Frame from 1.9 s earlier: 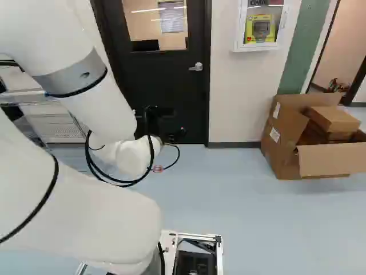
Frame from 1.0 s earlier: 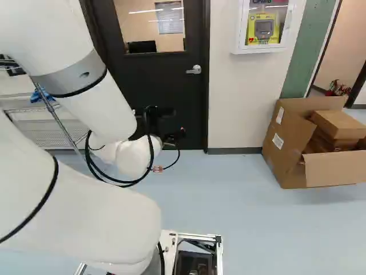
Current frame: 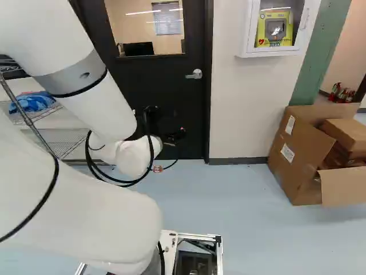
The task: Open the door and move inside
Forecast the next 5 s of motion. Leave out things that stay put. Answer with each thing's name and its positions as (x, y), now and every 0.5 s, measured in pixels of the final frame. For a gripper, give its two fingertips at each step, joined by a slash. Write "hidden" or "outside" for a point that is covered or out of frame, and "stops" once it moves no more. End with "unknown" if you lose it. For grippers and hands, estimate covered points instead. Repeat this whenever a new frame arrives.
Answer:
black door with window and lever handle: (156, 74) (153, 76) (151, 78) (149, 81) (146, 83) (145, 85) (142, 87) stops
black robot gripper: (158, 128)/(182, 129) (158, 128)/(182, 129) (158, 128)/(182, 129) (158, 128)/(182, 129) (158, 128)/(182, 129) (158, 128)/(182, 129) (158, 128)/(182, 129) (158, 127)/(182, 129) (158, 127)/(182, 128) (158, 119)/(183, 120) (158, 111)/(183, 112)

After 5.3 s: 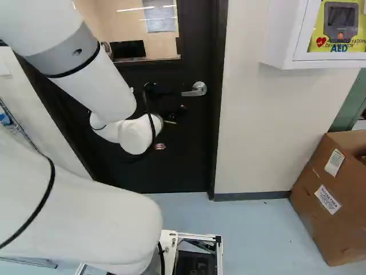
black robot gripper: (157, 105)/(183, 107) (157, 97)/(183, 99) (158, 89)/(183, 91) (158, 83)/(184, 85) (160, 85)/(185, 87) (162, 89)/(187, 91) (164, 96)/(187, 98) (165, 103)/(188, 104) (165, 106)/(188, 107) (164, 102)/(188, 104) (163, 96)/(187, 98)

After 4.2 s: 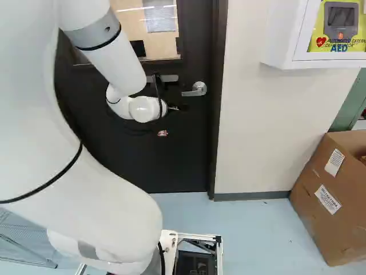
black robot gripper: (165, 106)/(188, 107) (163, 100)/(188, 101) (162, 94)/(187, 95) (161, 88)/(186, 89) (166, 82)/(191, 84) (171, 80)/(195, 81) (171, 85)/(195, 87) (172, 91)/(196, 93) (173, 97)/(196, 99) (173, 104)/(196, 106) (174, 106)/(196, 109)

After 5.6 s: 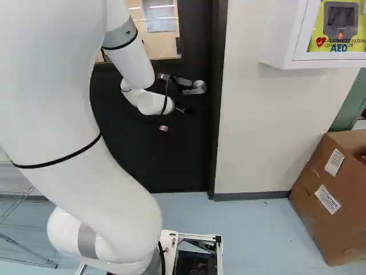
black door with window and lever handle: (141, 88) (141, 87) (140, 87) (140, 86) (139, 86) (138, 85) (136, 84) (133, 83) (131, 82) stops
black robot gripper: (174, 105)/(195, 112) (175, 103)/(194, 113) (173, 100)/(191, 111) (171, 98)/(188, 108) (168, 95)/(184, 105) (163, 94)/(180, 101) (157, 93)/(174, 96) (152, 92)/(167, 94) (150, 91)/(165, 94) (153, 92)/(169, 95) (156, 93)/(173, 96)

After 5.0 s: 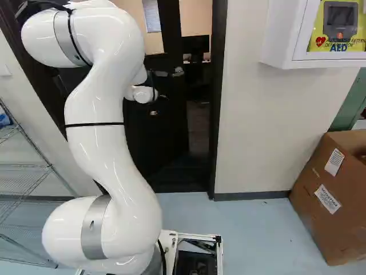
black robot gripper: (156, 93)/(173, 96) (158, 93)/(176, 95) (160, 94)/(180, 96) (163, 97)/(184, 99) (166, 99)/(188, 101) (169, 101)/(192, 103) (170, 103)/(194, 104) stops

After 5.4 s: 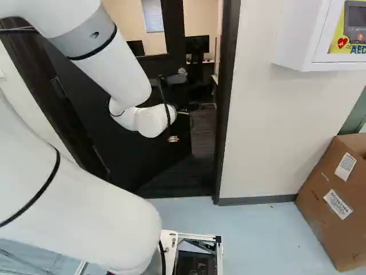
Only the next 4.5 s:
black door with window and lever handle: (130, 85) (129, 87) (128, 89) (127, 91) (127, 93) (127, 96) (128, 98) (128, 98) (130, 99) (137, 100)

